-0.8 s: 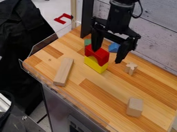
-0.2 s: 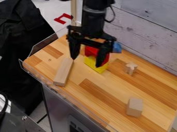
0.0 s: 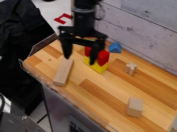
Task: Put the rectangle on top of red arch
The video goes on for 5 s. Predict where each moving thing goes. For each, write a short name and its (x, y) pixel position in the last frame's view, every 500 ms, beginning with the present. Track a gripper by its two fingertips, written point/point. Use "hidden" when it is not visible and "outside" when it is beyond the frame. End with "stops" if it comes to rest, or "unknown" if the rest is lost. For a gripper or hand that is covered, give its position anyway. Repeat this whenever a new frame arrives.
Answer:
long wooden rectangular block: (64, 72) (64, 72) (64, 72) (64, 72) (64, 72) (64, 72) (64, 71) (63, 69) (62, 67) (87, 44) (113, 22)
black robot gripper: (67, 58)/(92, 65) (55, 61)/(78, 65) (47, 61)/(68, 64) (46, 58)/(66, 61) (47, 60)/(67, 63) (50, 64)/(69, 67) (54, 67)/(72, 70) (55, 67)/(71, 69) (56, 66)/(69, 68) (80, 45)/(95, 44) (104, 23)/(121, 20)

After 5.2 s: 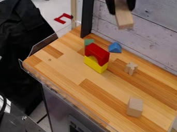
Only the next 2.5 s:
long wooden rectangular block: (123, 13) (116, 25) (109, 37) (106, 44) (104, 46) (101, 47)
black robot gripper: (113, 15)/(131, 11) (108, 28)/(123, 22) (102, 41)/(116, 34) (99, 48)/(112, 41) (98, 50)/(110, 44) (96, 51)/(107, 44)

